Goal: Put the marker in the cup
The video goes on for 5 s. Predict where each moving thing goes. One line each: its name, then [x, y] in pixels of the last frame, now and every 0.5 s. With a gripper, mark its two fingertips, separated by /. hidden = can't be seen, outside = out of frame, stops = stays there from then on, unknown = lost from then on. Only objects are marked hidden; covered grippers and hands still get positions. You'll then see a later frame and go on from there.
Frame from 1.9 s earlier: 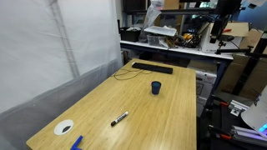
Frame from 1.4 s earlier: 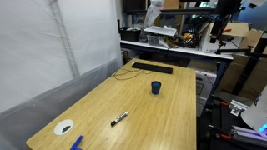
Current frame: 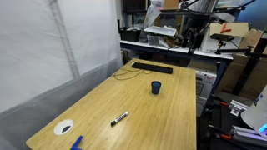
gripper: [183, 47]/[189, 55] [165, 61]/[176, 69] [161, 64]/[174, 72] [154, 80]/[168, 86] [139, 83]/[153, 88] [129, 89]/[143, 95] [123, 95]/[137, 100] [119, 100]/[131, 107] [115, 105]/[123, 115] [113, 109]/[120, 118] [113, 114]/[121, 123]

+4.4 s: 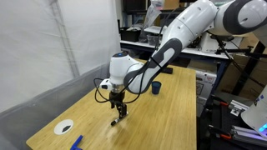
black and white marker: [120, 119] [120, 119] [120, 119] [119, 118] [118, 116] [118, 112] [121, 103] [130, 98] [136, 96] [135, 93] [135, 86]
gripper: [113, 108]/[121, 118] [113, 113]/[120, 122] [113, 115]/[121, 124] [114, 117]/[118, 121] [115, 118]/[116, 120] [113, 112]/[114, 113] [115, 102]/[116, 104] [127, 98]/[129, 100] [133, 96]/[134, 98] [132, 95]/[134, 97] [131, 84]/[132, 86]

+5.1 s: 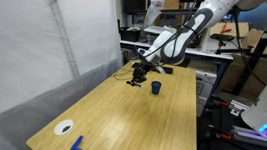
black and white marker: [134, 85] [141, 81] [147, 80] [150, 78] [152, 77] [151, 80] [151, 80] [152, 82] [154, 84] [154, 85] [155, 86]
gripper: [131, 83]/[132, 85] [138, 80]/[139, 82] [144, 77]/[144, 79] [148, 74]/[149, 75] [149, 74]/[150, 75] [148, 77]/[148, 79] [148, 78]/[149, 79] [148, 79]/[148, 80] [148, 78]/[149, 81] [148, 75]/[149, 80] [146, 74]/[147, 79]

